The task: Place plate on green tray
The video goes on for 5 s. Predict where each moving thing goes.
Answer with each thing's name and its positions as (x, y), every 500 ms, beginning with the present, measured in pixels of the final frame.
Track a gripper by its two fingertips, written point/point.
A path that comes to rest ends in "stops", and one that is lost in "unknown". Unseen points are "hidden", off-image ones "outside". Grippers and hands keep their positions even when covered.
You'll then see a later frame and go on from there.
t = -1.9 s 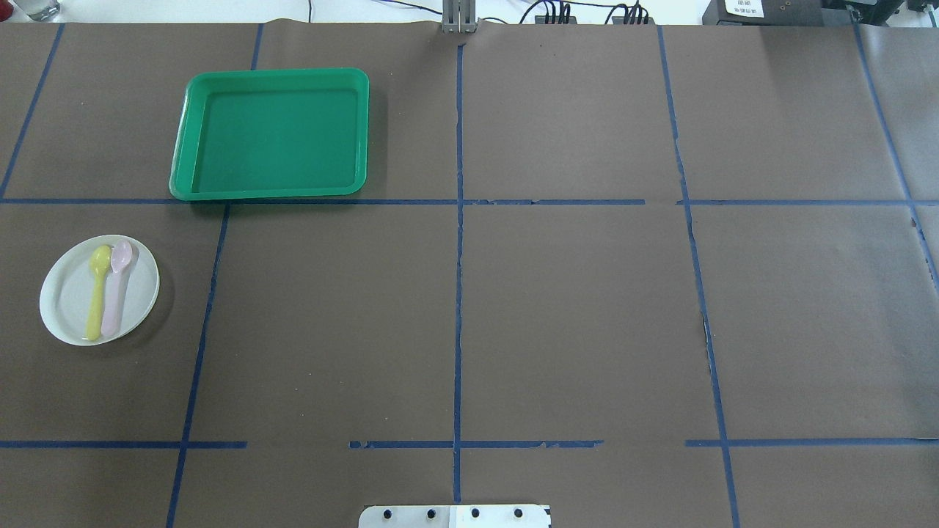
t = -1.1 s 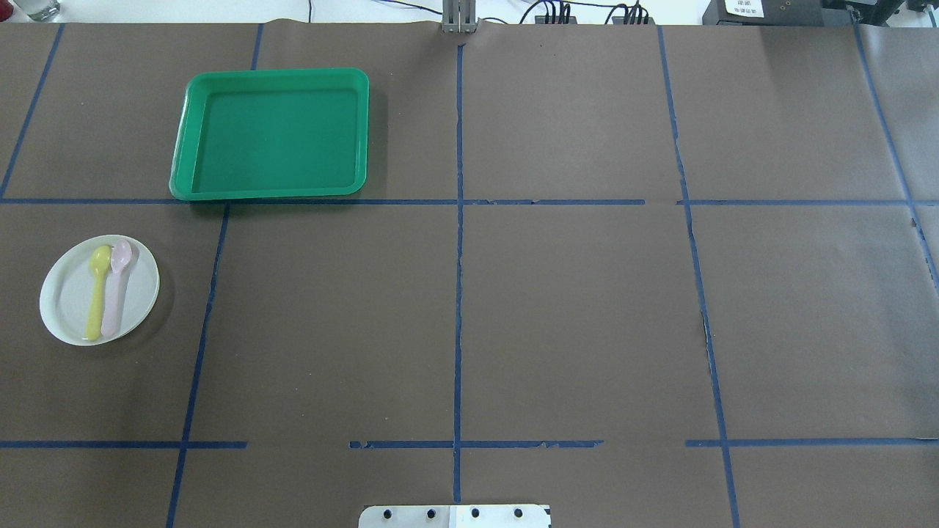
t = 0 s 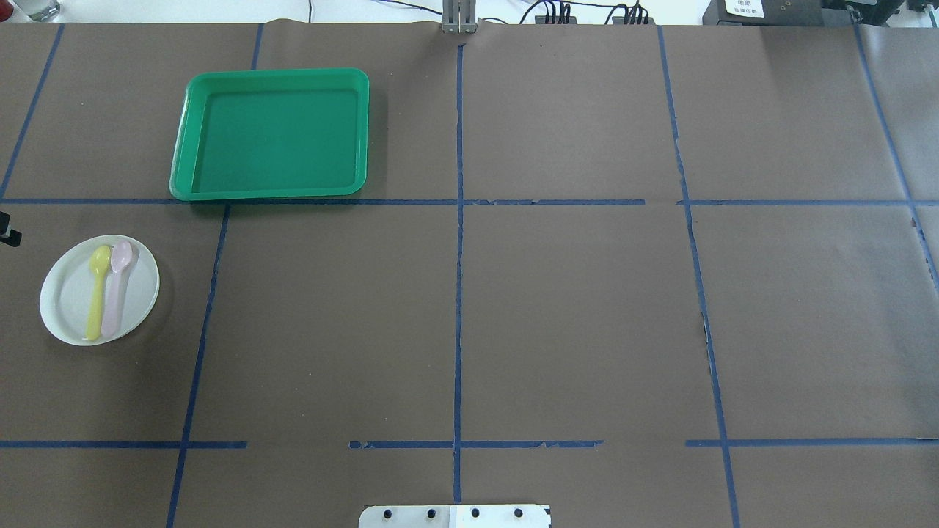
white plate: (100, 290) (100, 290) (100, 290) (100, 290) (102, 290) (106, 289) (104, 282) (125, 245) (155, 195) (210, 138) (243, 122)
yellow plastic spoon: (97, 289) (97, 289) (97, 289) (97, 289) (99, 289) (105, 288) (102, 282) (123, 246) (153, 198) (205, 139) (238, 124)
pink plastic spoon: (116, 285) (116, 285) (116, 285) (116, 285) (119, 285) (124, 282) (124, 276) (145, 239) (175, 191) (226, 130) (254, 113)
robot's left gripper: outside/(9, 236) (7, 269)/(58, 264) (23, 282)/(73, 280) (34, 286)/(72, 284) (40, 287)/(69, 285) (56, 288)/(58, 288) (50, 283)/(51, 283) (44, 272)/(45, 272) (95, 208)/(96, 208) (158, 149)/(159, 148) (197, 145)/(198, 144)

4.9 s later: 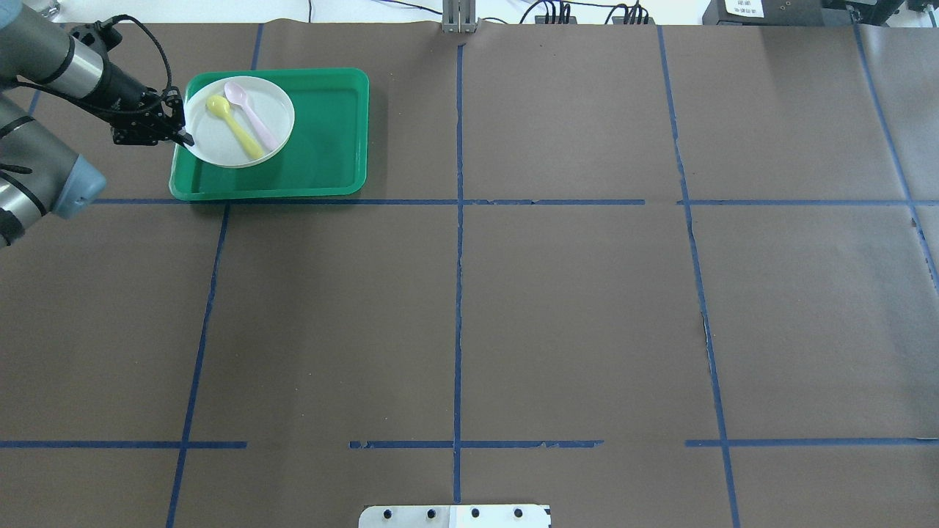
white plate: (238, 122) (257, 122) (266, 128) stops
yellow plastic spoon: (232, 123) (252, 124) (262, 133) stops
pink plastic spoon: (249, 113) (266, 113) (275, 120) stops
robot's left gripper: (187, 145)/(188, 144) (213, 148)/(215, 147) (214, 155)/(225, 147) (169, 146)/(207, 122) (91, 89)/(139, 80) outside/(21, 87) outside outside outside outside outside

